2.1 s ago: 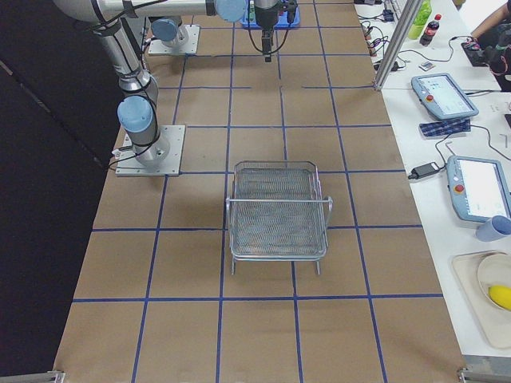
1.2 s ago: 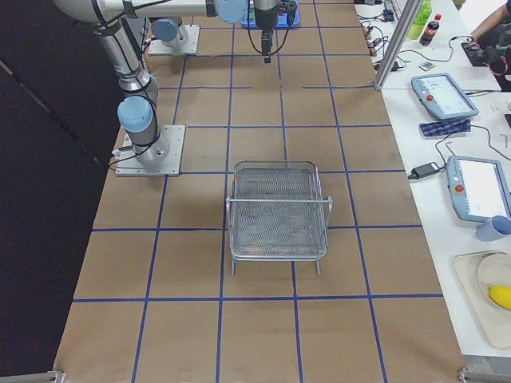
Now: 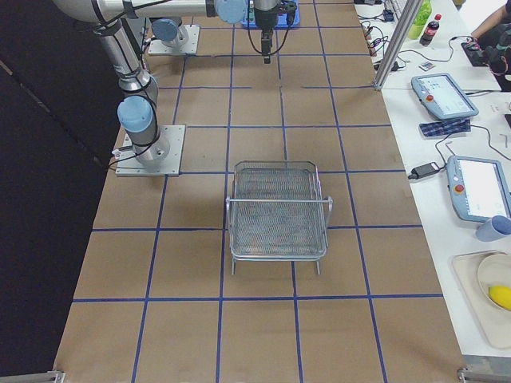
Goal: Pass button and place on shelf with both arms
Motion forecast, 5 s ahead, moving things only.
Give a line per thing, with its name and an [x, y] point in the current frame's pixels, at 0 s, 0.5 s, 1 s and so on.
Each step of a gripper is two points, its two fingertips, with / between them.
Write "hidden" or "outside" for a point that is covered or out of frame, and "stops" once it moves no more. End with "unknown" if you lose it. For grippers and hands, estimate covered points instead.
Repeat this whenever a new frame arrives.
robot's left gripper: outside outside outside outside outside outside outside [274, 3]/[288, 4] [274, 6]/[288, 7] stops

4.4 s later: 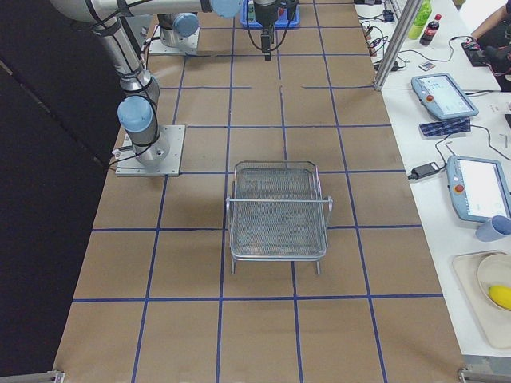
robot's left gripper: [273, 5]/[287, 7] [272, 6]/[286, 8] [276, 8]/[283, 9] [278, 3]/[284, 4] outside outside [274, 19]/[282, 19] [264, 36]/[273, 36] [259, 43]/[269, 43] [258, 46]/[267, 46] [257, 46]/[266, 47]
robot's right gripper: [271, 44]/[268, 59] [267, 43]/[264, 57] [267, 43]/[264, 58] [266, 42]/[265, 57] [268, 40]/[266, 56] [276, 56]/[274, 75] [283, 56]/[281, 82] [281, 30]/[277, 57] [279, 31]/[275, 56] [272, 32]/[267, 57] [267, 31]/[263, 54]

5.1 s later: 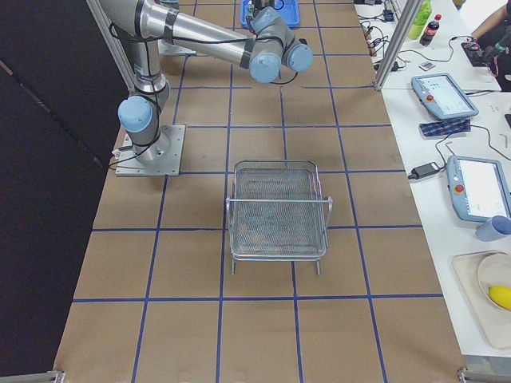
red push button: hidden hidden hidden hidden hidden hidden hidden [281, 138] [277, 154] [272, 175] [272, 178]
robot's left gripper: [257, 46]/[267, 47] [257, 46]/[267, 46] [257, 44]/[267, 45] [257, 44]/[267, 44] [257, 43]/[267, 44] [255, 38]/[273, 38] [270, 22]/[285, 22] outside outside outside outside
robot's right gripper: [266, 32]/[262, 54] [263, 35]/[260, 55] [263, 34]/[259, 53] [261, 36]/[259, 49] [261, 37]/[259, 46] [261, 38]/[260, 47] [269, 68]/[269, 77] [277, 113]/[278, 121] [272, 153]/[272, 161] [266, 173]/[266, 181] [267, 170]/[266, 185]

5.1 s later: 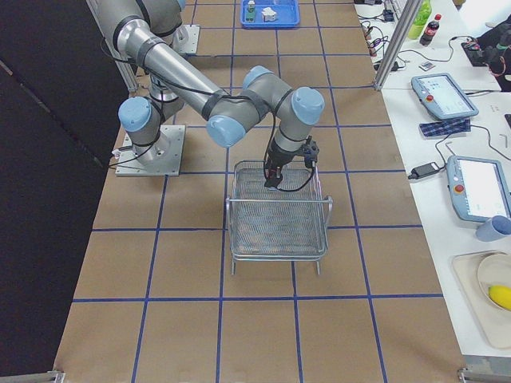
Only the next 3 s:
robot's right gripper: [267, 169]/[266, 185] [271, 151]/[271, 170] [281, 103]/[286, 122] [283, 53]/[292, 68] [280, 32]/[282, 48] [276, 41]/[276, 56] [275, 42]/[275, 58]

